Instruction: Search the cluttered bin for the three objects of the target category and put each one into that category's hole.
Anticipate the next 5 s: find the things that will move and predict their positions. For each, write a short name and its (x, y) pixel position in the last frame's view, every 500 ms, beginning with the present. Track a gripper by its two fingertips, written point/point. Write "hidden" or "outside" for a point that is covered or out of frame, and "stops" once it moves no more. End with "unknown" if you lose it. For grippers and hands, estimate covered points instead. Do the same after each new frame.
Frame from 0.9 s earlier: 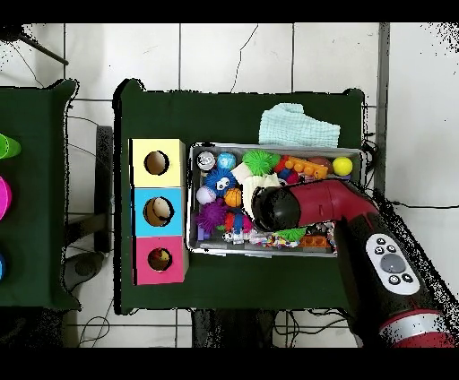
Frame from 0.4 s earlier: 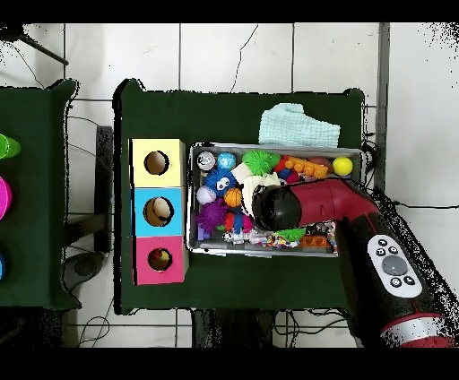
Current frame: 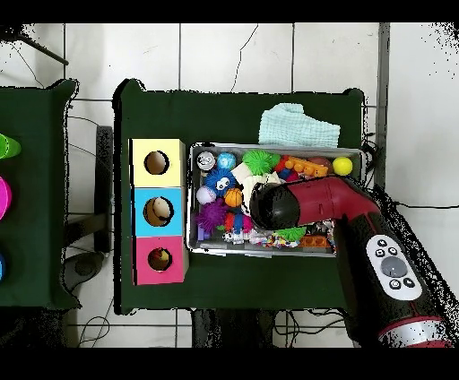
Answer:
gripper: (272, 193)/(272, 193) (268, 192)/(268, 192) (263, 190)/(263, 190) (263, 190)/(263, 190) (255, 189)/(269, 192) (255, 187)/(269, 191) (241, 185)/(256, 188) (211, 186)/(227, 188) (218, 188)/(233, 190) (231, 188)/(246, 192) (237, 192)/(251, 196)

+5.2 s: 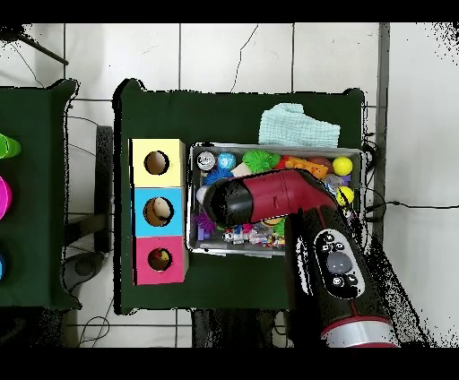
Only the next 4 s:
gripper: (237, 193)/(251, 197) (236, 195)/(250, 198) (235, 184)/(249, 188) (252, 183)/(265, 188) (254, 188)/(266, 193) (252, 188)/(265, 193) (255, 193)/(267, 197) (243, 194)/(256, 198) (246, 198)/(258, 201)

